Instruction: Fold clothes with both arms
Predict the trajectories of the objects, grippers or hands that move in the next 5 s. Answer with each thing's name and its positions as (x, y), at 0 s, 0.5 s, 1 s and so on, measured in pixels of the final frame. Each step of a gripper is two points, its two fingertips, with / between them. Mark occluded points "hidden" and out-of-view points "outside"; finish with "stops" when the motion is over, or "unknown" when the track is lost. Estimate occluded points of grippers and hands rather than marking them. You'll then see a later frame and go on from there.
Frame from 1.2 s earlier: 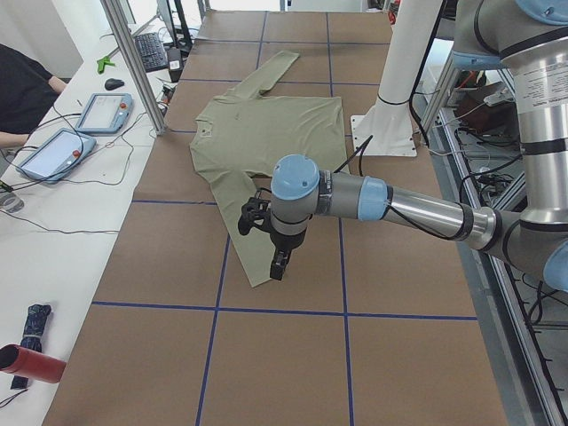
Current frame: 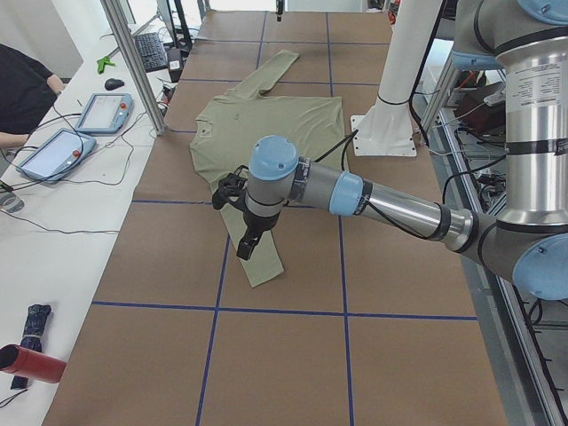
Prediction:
robot's left gripper: (246, 256)/(262, 229) (246, 246)/(258, 217) stops
robot's right gripper: (279, 23)/(278, 16) (275, 46)/(275, 40) (278, 53)/(278, 47) (281, 53)/(282, 47) (282, 54)/(283, 49) (282, 55)/(283, 50) (282, 54)/(283, 52) (281, 52)/(281, 52) (282, 45)/(282, 44) (277, 35)/(277, 35) (259, 30)/(259, 30)

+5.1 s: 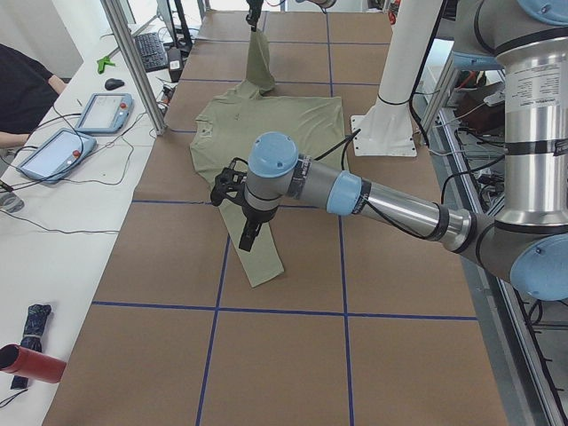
robot's left gripper: (246, 246)/(259, 217) (246, 248)/(258, 219) (247, 253)/(258, 223) (247, 254)/(259, 224) (247, 254)/(259, 224) (247, 253)/(259, 223) (234, 246)/(245, 217) (226, 254)/(240, 226) (238, 270)/(245, 243) (247, 290)/(253, 264) (247, 295)/(252, 271)
robot's right gripper: (254, 32)/(255, 31) (240, 60)/(240, 60) (238, 103)/(239, 102) (244, 121)/(244, 120) (239, 127)/(239, 126) (230, 130)/(233, 125) (220, 124)/(229, 111) (222, 95)/(227, 82) (234, 56)/(234, 44) (255, 36)/(252, 27) (267, 29)/(264, 21)

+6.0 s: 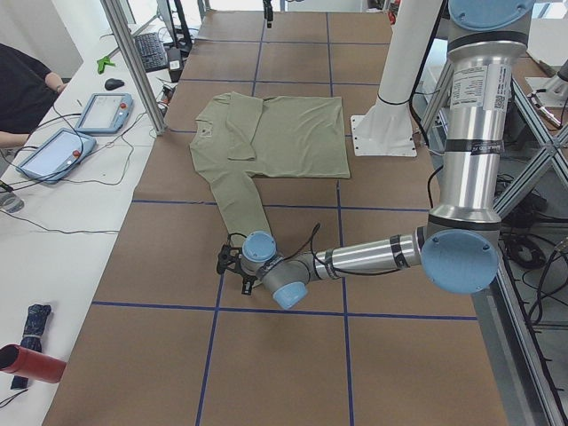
olive long-sleeved shirt: (264, 151) (264, 151) (264, 151) (264, 151) (264, 150) (264, 148) (264, 143) (266, 140) stops
robot's left gripper: (246, 289)/(250, 271) (247, 289)/(251, 271) (248, 288)/(252, 273) (250, 282)/(251, 278) (255, 268)/(255, 267) (253, 219)/(254, 219) (239, 152)/(239, 151) (238, 107)/(238, 106) (248, 91)/(248, 91) (254, 98)/(254, 97) (254, 97)/(254, 97)
robot's right gripper: (269, 29)/(266, 20) (269, 29)/(267, 20) (269, 29)/(266, 20) (269, 29)/(266, 20) (269, 29)/(266, 20) (271, 24)/(268, 15) (276, 13)/(272, 5) (281, 7)/outside stops

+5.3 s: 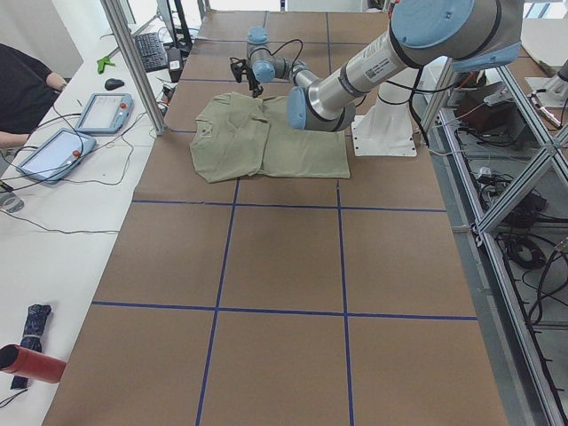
robot's left gripper: (255, 97)/(252, 91) (263, 95)/(260, 80) (260, 107)/(260, 91) (249, 125)/(253, 107) (237, 140)/(246, 122) (231, 149)/(242, 130) stops
robot's right gripper: (283, 7)/outside (279, 8)/(277, 1) (268, 18)/(268, 11) (260, 49)/(262, 40) (254, 90)/(258, 77) (251, 113)/(257, 100) (253, 120)/(257, 112) (254, 122)/(257, 116) (256, 117)/(257, 117) (262, 110)/(263, 110) (265, 111)/(268, 106)

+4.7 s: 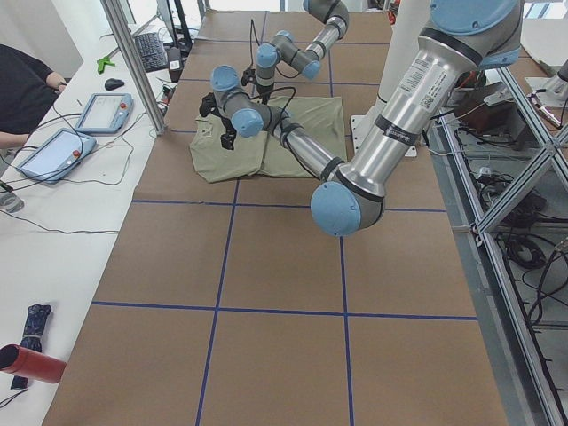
robot's left gripper: (232, 149)/(243, 131) (232, 149)/(243, 131) (236, 146)/(247, 128) (260, 146)/(267, 126) (288, 155)/(291, 135) (316, 168)/(315, 148) (336, 176)/(332, 159) (343, 180)/(340, 165) (343, 177)/(342, 169) (344, 172)/(344, 172) (345, 163)/(345, 162)
robot's right gripper: (264, 109)/(265, 108) (267, 113)/(270, 105) (274, 106)/(278, 93) (292, 90)/(294, 79) (307, 90)/(310, 82) (315, 89)/(318, 83) (315, 89)/(318, 83) stops

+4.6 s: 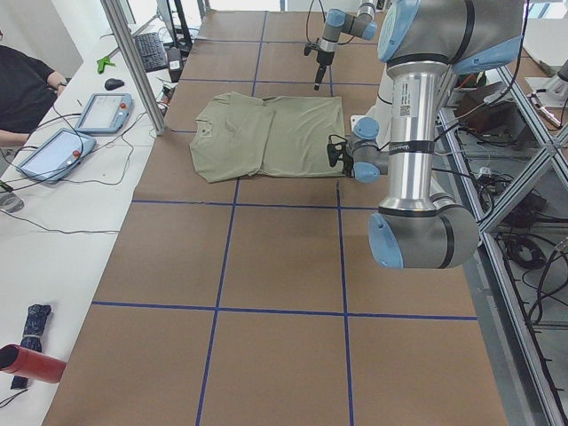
olive long-sleeved shirt: (268, 137) (267, 136) (267, 135) (267, 135) (267, 134) (269, 134) (275, 132) (281, 131) (283, 131) (272, 137) (268, 137)
robot's left gripper: (344, 172)/(344, 171) (345, 161)/(345, 161) (344, 155)/(343, 154) (343, 150)/(343, 150) (342, 148)/(342, 148) (343, 148)/(343, 147) (343, 147)/(343, 146) (361, 123)/(360, 123) (354, 110)/(354, 109) (293, 118)/(293, 118) (257, 135)/(257, 134)
robot's right gripper: (316, 91)/(319, 84) (318, 93)/(322, 87) (325, 98)/(329, 92) (331, 100)/(334, 95) (335, 100)/(336, 96) (336, 101)/(337, 98) (339, 98)/(339, 97) (348, 73)/(348, 73) (339, 58)/(339, 57) (299, 58)/(299, 58) (264, 71)/(265, 70)

